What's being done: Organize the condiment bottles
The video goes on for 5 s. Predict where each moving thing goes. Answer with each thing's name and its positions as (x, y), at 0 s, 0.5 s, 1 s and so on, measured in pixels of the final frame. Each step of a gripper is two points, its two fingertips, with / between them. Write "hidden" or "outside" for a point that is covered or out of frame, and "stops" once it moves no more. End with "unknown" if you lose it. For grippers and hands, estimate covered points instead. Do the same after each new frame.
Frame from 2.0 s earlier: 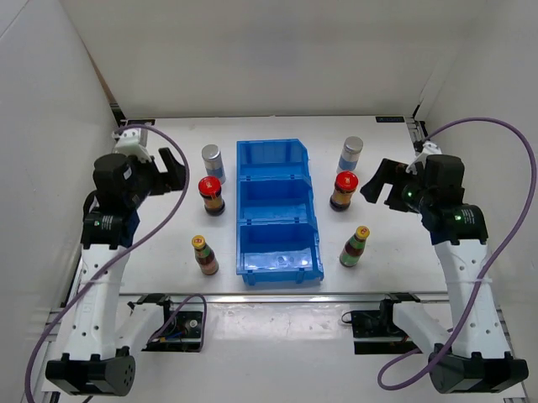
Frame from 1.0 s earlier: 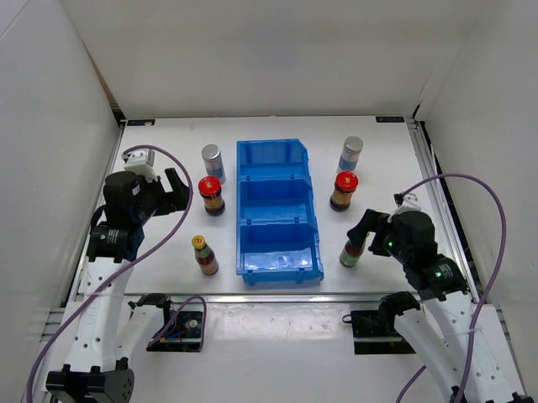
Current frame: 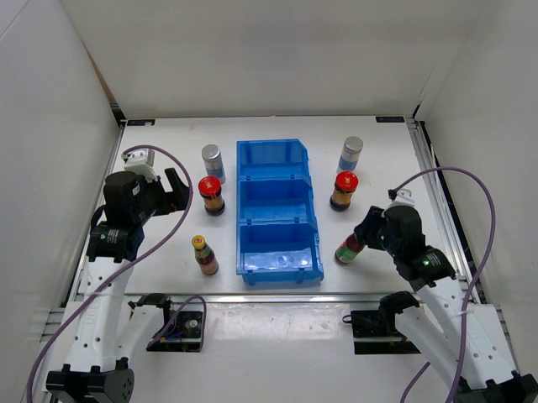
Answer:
yellow-capped sauce bottle: (353, 245) (349, 239) (322, 237) (302, 235) stops
robot's left gripper: (162, 194)/(190, 190) (161, 194)/(190, 190) (161, 194)/(190, 190) (161, 194)/(189, 190) (167, 196)/(195, 191) (178, 202)/(203, 199) (182, 212)/(209, 213) (180, 231)/(205, 221) (178, 236)/(202, 224) (192, 240)/(215, 232) (191, 236)/(216, 230)
robot's right gripper: (356, 228)/(368, 231) (357, 214)/(370, 215) (321, 217)/(332, 214) (294, 226)/(305, 220) (291, 222)/(309, 214) (286, 200)/(318, 189) (295, 201)/(328, 190) (297, 204)/(329, 194) (296, 205)/(328, 195) (291, 207)/(322, 196) (289, 205)/(320, 194)

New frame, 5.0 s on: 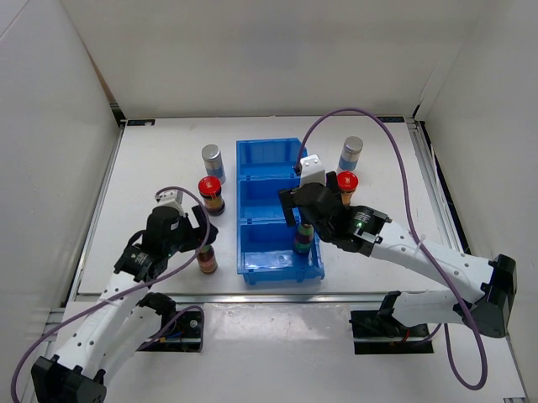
yellow-capped sauce bottle: (204, 254) (200, 254) (198, 254) (199, 254) (201, 237) (203, 207) (227, 204) (248, 224) (251, 232) (252, 238) (252, 239)
robot's left gripper: (191, 236)/(216, 230) (190, 229)/(208, 226) (194, 226)/(203, 225) (195, 225)/(204, 224) (195, 214)/(205, 213) (199, 180)/(210, 180) (226, 170)/(235, 171) (259, 193)/(268, 196) (255, 205)/(264, 208) (250, 204)/(276, 212) (243, 173)/(273, 183)
robot's right gripper: (289, 205)/(320, 194) (293, 206)/(324, 195) (294, 206)/(326, 195) (295, 207)/(327, 196) (298, 205)/(330, 195) (305, 204)/(338, 195) (312, 205)/(345, 198) (318, 204)/(352, 199) (324, 205)/(359, 200) (329, 205)/(364, 201) (345, 194)/(381, 193)

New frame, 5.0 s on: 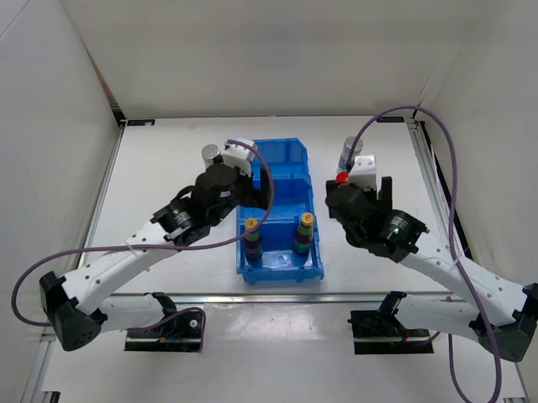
red-lidded jar: (344, 191) (344, 191) (344, 191) (344, 191) (337, 182) (296, 183) (296, 196) stops
robot's left gripper: (245, 176)/(275, 186) (164, 172)/(199, 172) (145, 200)/(178, 197) (146, 199)/(179, 195) (147, 199)/(179, 195) (147, 201)/(179, 195) (148, 199)/(180, 194) (177, 198)/(208, 200) (192, 186)/(220, 188) (196, 189)/(222, 189) (198, 186)/(220, 186)
robot's right gripper: (342, 196)/(378, 195) (348, 174)/(380, 174) (335, 182)/(363, 182) (334, 191)/(354, 190) (327, 181)/(348, 178) (289, 186)/(308, 178) (288, 200)/(306, 193) (285, 165)/(313, 156) (290, 184)/(317, 173) (294, 184)/(321, 172) (297, 185)/(324, 173)

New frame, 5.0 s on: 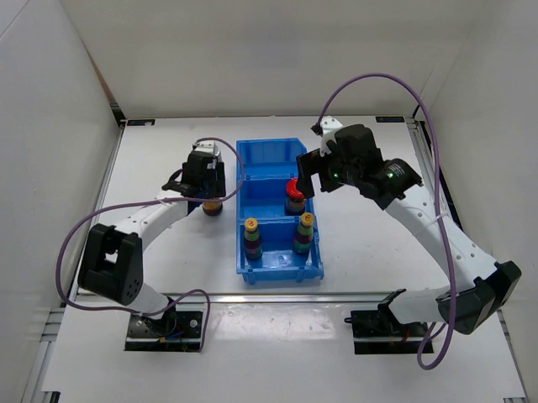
red-lidded jar: (210, 196) (244, 167) (254, 186) (255, 199) stops
silver-capped shaker with blue label: hidden hidden hidden hidden (350, 157) (350, 157) (350, 156) (335, 139) (301, 143) (292, 148) (292, 150)
robot's left gripper: (198, 186)/(220, 186) (224, 141)/(248, 146) (247, 183)/(267, 191) (247, 179)/(273, 188) (192, 139)/(226, 144) (164, 189)/(196, 190) (164, 184)/(195, 183) (164, 184)/(196, 184) (166, 185)/(198, 185) (166, 185)/(197, 185) (169, 143)/(200, 140)
robot's right gripper: (297, 185)/(324, 173) (303, 189)/(331, 176) (313, 192)/(342, 179) (324, 191)/(355, 181) (337, 153)/(370, 150) (339, 139)/(368, 139) (340, 159)/(362, 159) (338, 151)/(355, 149) (290, 145)/(306, 139) (282, 162)/(306, 153) (309, 110)/(342, 103)

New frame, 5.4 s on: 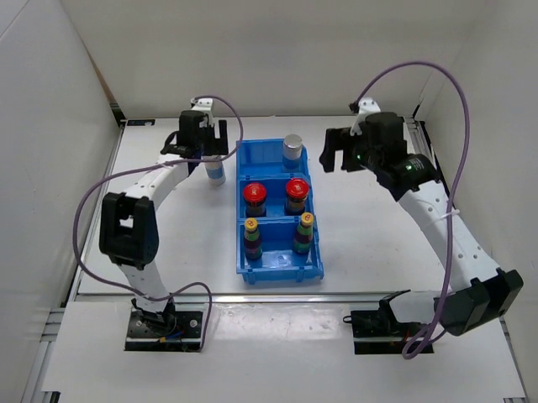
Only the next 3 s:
silver-capped shaker with blue label: (214, 165) (223, 157) (242, 143) (259, 149) (257, 158) stops
robot's left gripper: (198, 142)/(224, 144) (207, 157)/(225, 158) (222, 109)/(242, 112) (256, 143)/(273, 148) (249, 146)/(272, 153) (189, 86)/(224, 88) (159, 201)/(190, 202)
robot's right gripper: (321, 157)/(350, 153) (323, 167)/(352, 162) (322, 179)/(350, 174) (325, 186)/(354, 180) (328, 192)/(356, 186) (330, 190)/(359, 185) (327, 197)/(354, 192)

